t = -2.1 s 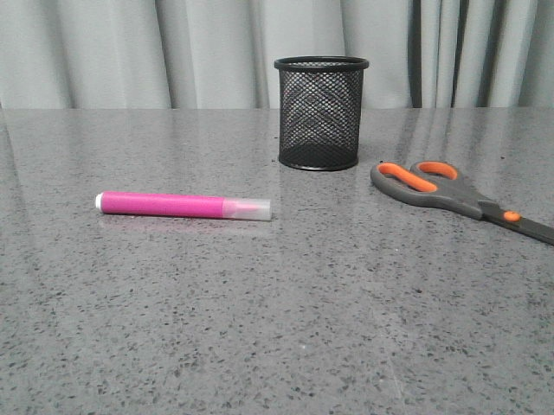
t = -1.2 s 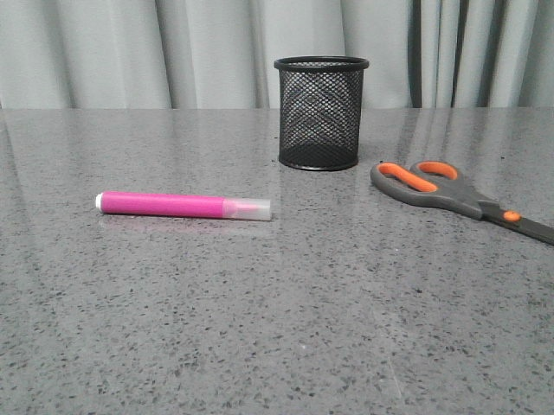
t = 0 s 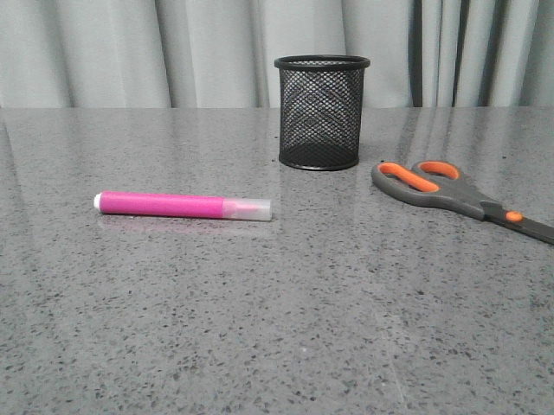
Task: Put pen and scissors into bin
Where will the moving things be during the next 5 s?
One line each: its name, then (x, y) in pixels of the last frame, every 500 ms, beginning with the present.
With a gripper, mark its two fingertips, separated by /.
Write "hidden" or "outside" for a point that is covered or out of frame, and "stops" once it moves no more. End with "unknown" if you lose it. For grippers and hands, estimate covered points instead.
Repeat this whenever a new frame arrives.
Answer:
pink marker pen: (183, 206) (183, 206) (183, 206) (183, 206) (183, 206) (183, 206) (183, 206) (202, 138) (235, 23) (306, 11) (336, 35)
robot's left gripper: outside outside outside (19, 87)/(36, 86) (161, 138)/(157, 162) (197, 186)/(186, 212) (199, 205)/(188, 229) (191, 201)/(187, 208) outside outside (361, 35)/(369, 35)

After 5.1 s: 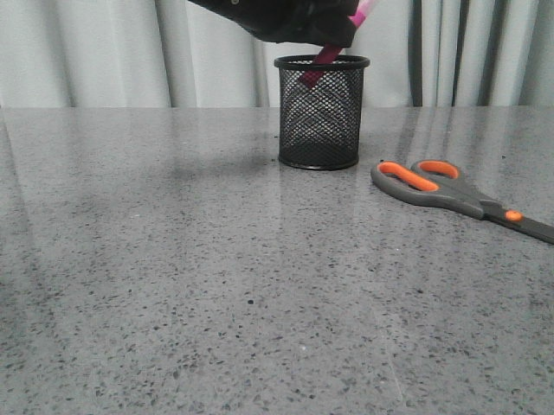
pink marker pen: (339, 39) (320, 97) stops
grey and orange scissors: (457, 196) (457, 196) (457, 196) (457, 196) (457, 196) (457, 196) (457, 196) (457, 196) (457, 196) (457, 163) (457, 108)
robot's left gripper: (361, 36)/(369, 36) (334, 3)/outside outside outside outside outside stops
robot's right gripper: outside outside outside outside (524, 102)/outside (469, 184)/(505, 176) (466, 190)/(498, 179) (461, 205)/(493, 193) (456, 203)/(488, 191) (457, 209)/(485, 198) (467, 207)/(482, 201)

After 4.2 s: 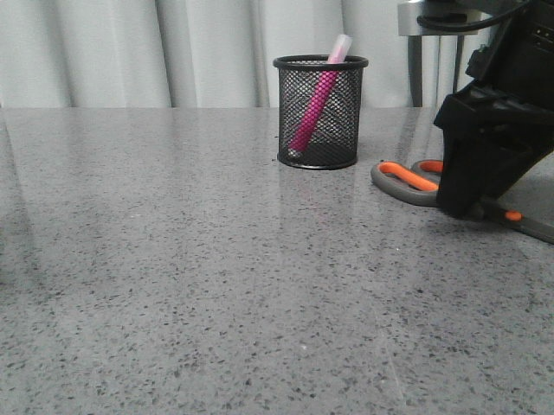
grey and orange scissors: (457, 196) (457, 141) (457, 86) (500, 36) (397, 20) (332, 19) (326, 40) (319, 61) (319, 62) (306, 64) (302, 63)
robot's right gripper: (455, 209)/(486, 197) (464, 208)/(482, 201) (478, 185)/(493, 179) outside outside outside (313, 32)/(332, 30) (311, 43)/(329, 41) (307, 46)/(331, 44) (304, 47)/(334, 44) (304, 42)/(335, 39)

